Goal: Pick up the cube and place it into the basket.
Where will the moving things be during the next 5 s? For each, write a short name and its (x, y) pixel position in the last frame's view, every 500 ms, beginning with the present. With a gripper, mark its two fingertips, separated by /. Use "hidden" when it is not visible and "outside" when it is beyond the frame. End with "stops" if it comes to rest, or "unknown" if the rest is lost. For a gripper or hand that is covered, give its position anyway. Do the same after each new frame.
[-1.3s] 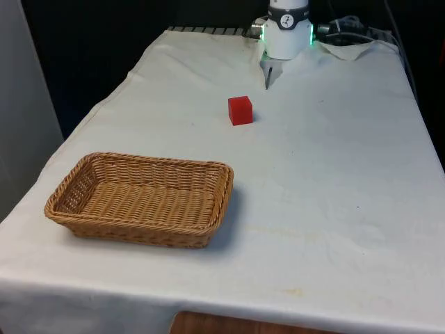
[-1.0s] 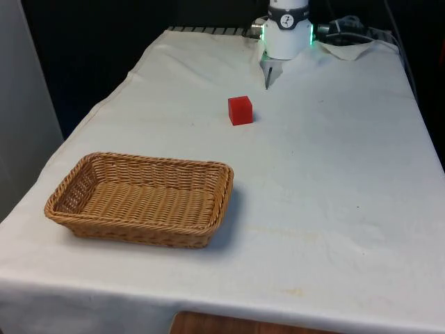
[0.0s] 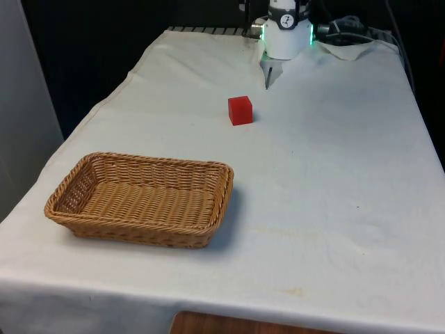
red cube: (241, 111) (241, 111) (241, 111) (241, 111) (241, 111) (241, 111) (241, 111) (237, 111) (235, 111) (227, 99) (219, 88)
black two-finger gripper: (247, 19)/(297, 22) (238, 29)/(284, 33) (228, 41)/(273, 45) (221, 57)/(264, 61) (217, 72)/(258, 74) (217, 86)/(257, 88) (216, 104)/(255, 106) (222, 111)/(249, 112) (222, 111)/(247, 113) (214, 99)/(240, 102) (206, 88)/(233, 92)

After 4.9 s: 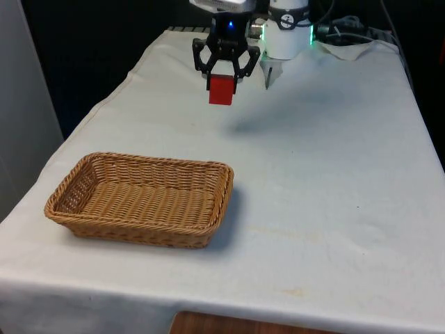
red cube: (221, 90) (213, 82) (205, 82) (198, 85) (193, 100) (185, 123) (169, 150) (158, 177) (154, 195) (152, 202) (152, 202)
black two-finger gripper: (208, 90)/(234, 93) (199, 82)/(227, 87) (190, 82)/(221, 87) (182, 85)/(215, 90) (176, 100)/(210, 106) (167, 122)/(202, 129) (153, 148)/(186, 155) (143, 174)/(175, 181) (136, 185)/(177, 193) (130, 177)/(183, 185) (126, 162)/(180, 171)

